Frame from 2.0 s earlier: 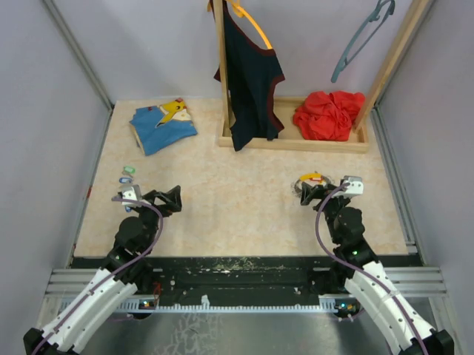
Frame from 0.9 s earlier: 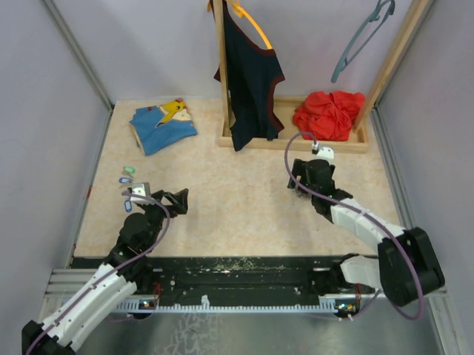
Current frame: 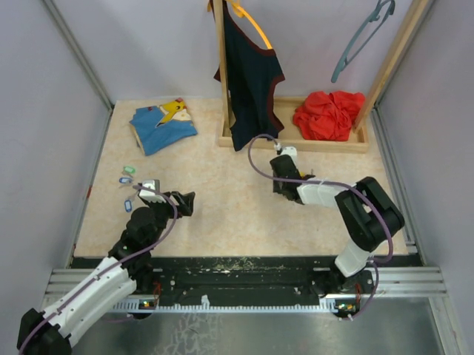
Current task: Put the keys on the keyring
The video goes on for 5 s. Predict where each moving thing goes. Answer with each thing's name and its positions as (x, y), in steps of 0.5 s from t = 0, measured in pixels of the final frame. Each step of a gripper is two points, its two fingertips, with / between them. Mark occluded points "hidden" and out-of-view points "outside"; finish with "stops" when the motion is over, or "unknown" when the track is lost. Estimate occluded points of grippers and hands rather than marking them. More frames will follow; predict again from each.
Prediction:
large keyring with yellow grip: (298, 188) (254, 202) (250, 209) (247, 209) (237, 205) (232, 203) (230, 203) (230, 203) (231, 204) stops
robot's left gripper: (171, 192)/(193, 192) (171, 193)/(193, 193) (175, 194)/(197, 195) (182, 195)/(204, 198) (189, 198)/(210, 201) (197, 199)/(212, 198) (205, 207)/(218, 205) (217, 200)/(228, 207) (229, 202)/(238, 212) (235, 207)/(237, 210) (233, 206)/(235, 208)
robot's right gripper: (277, 185)/(283, 185) (237, 220)/(243, 215) (253, 206)/(267, 200) (253, 205)/(265, 203) (250, 204)/(250, 204) (243, 202)/(243, 202) (239, 198)/(239, 198) (239, 200)/(240, 199) (242, 199)/(242, 198) (240, 198)/(241, 198) (243, 186)/(250, 182)

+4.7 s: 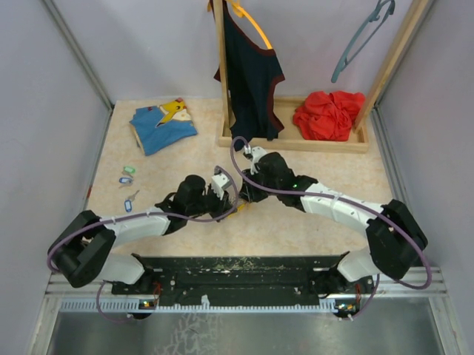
robot's right gripper: (239, 195)/(243, 194) (251, 190)/(258, 187) (248, 195)/(253, 193) (246, 196)/(250, 193) (246, 195)/(250, 192) (249, 194)/(254, 193) (243, 191)/(248, 191) (245, 193)/(250, 193) (244, 193)/(247, 192) (242, 195)/(245, 195) (242, 193)/(243, 193)

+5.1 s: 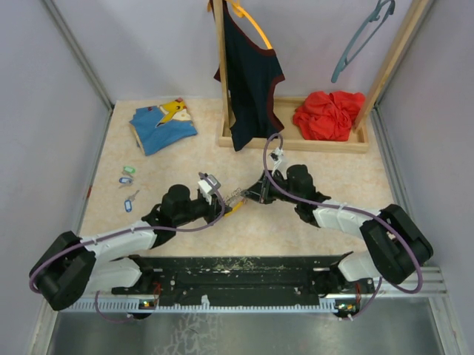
robot's left gripper: (230, 206)/(232, 208) (222, 197)/(232, 207) (207, 186)/(220, 195) (223, 192)/(230, 199) (234, 193)/(237, 199) (242, 205)/(242, 210) (227, 194)/(230, 199) (229, 195)/(232, 200) (228, 194)/(231, 205) (227, 192)/(231, 205) (231, 197)/(232, 204)
robot's right gripper: (243, 193)/(243, 193) (246, 186)/(247, 186) (243, 188)/(243, 188) (241, 195)/(241, 194) (239, 195)/(239, 194) (240, 192)/(240, 191) (240, 195)/(240, 194) (238, 196)/(238, 195) (236, 198)/(236, 197) stops

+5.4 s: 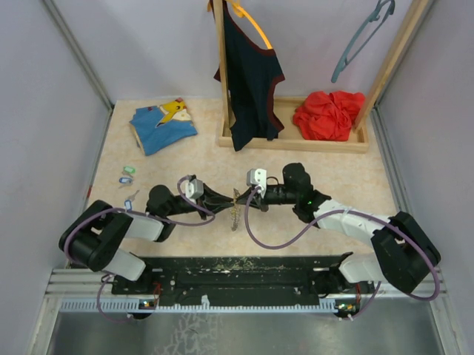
robot's right gripper: (235, 201)/(235, 200) (236, 202)/(236, 201) (245, 202)/(246, 197) (240, 203)/(240, 198) (236, 201)/(236, 199) (235, 203)/(235, 202) (235, 202)/(235, 201) (233, 204)/(233, 203) (230, 203)/(230, 203) (230, 205)/(230, 204) (234, 207)/(234, 205)

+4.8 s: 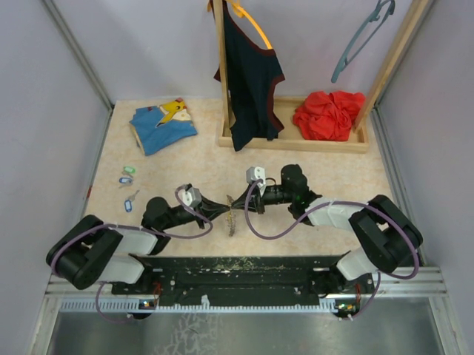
large keyring with yellow grip: (230, 215) (235, 208) (233, 216) (231, 219) (232, 218) (232, 218) (232, 218) (232, 219) (236, 212) (239, 204) (243, 208)
robot's left gripper: (230, 208)/(230, 208) (232, 199)/(232, 199) (234, 203)/(234, 203) (234, 206)/(234, 206) (234, 206)/(234, 206) (234, 206)/(234, 206) (235, 207)/(235, 207) (235, 207)/(235, 207) (224, 188)/(227, 193) (192, 167)/(213, 177) (149, 178)/(170, 171)
robot's right gripper: (231, 206)/(231, 206) (241, 206)/(241, 201) (241, 206)/(241, 200) (236, 205)/(236, 201) (236, 206)/(236, 204) (236, 206)/(236, 206) (236, 207)/(236, 207) (236, 208)/(236, 207) (237, 206)/(237, 205) (240, 198)/(240, 198) (244, 202)/(244, 201)

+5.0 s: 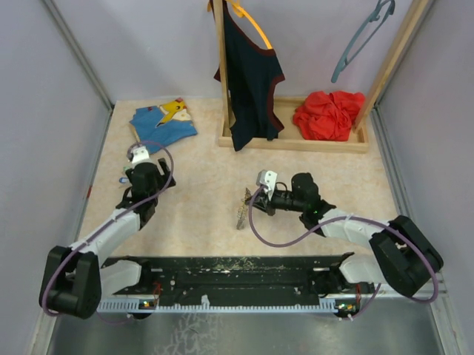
key with blue tag: hidden hidden (132, 198) hidden (193, 200) (193, 200) (193, 200) (193, 200) stops
robot's left gripper: (147, 179)/(168, 172) (125, 193)/(139, 181) (125, 198)/(134, 190) (150, 192)/(155, 187) (190, 196)/(199, 193) (192, 193)/(201, 193) (196, 192)/(201, 193) (196, 194)/(199, 195) stops

